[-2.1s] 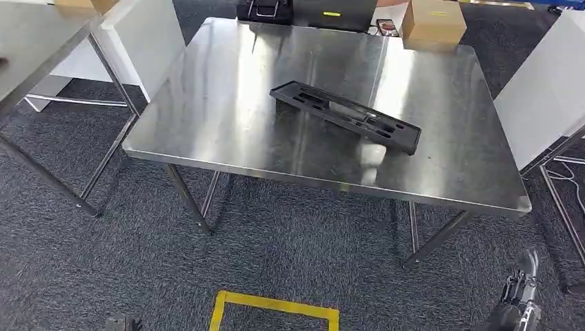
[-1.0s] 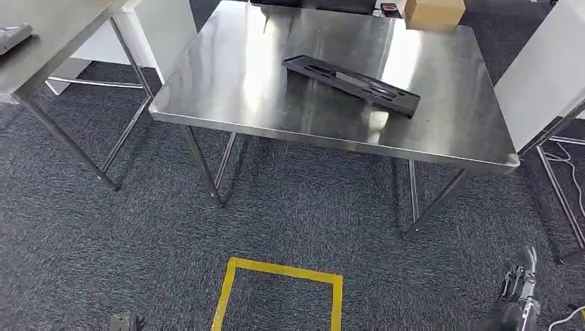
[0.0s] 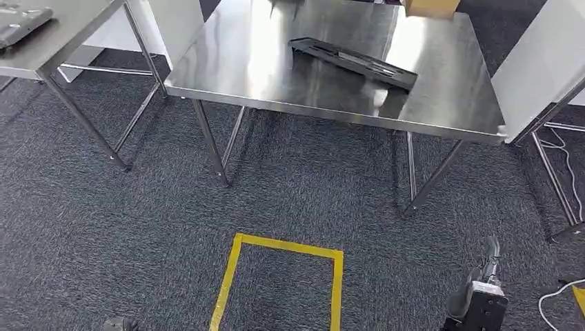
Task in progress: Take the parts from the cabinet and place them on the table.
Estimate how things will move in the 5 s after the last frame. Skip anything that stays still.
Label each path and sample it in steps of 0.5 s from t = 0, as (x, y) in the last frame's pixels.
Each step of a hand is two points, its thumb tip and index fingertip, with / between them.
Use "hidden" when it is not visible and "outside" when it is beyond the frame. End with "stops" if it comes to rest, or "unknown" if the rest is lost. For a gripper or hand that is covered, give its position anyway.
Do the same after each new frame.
right robot hand: (493, 237)/(477, 270) (495, 249)/(478, 278) outside outside outside outside outside outside outside outside outside

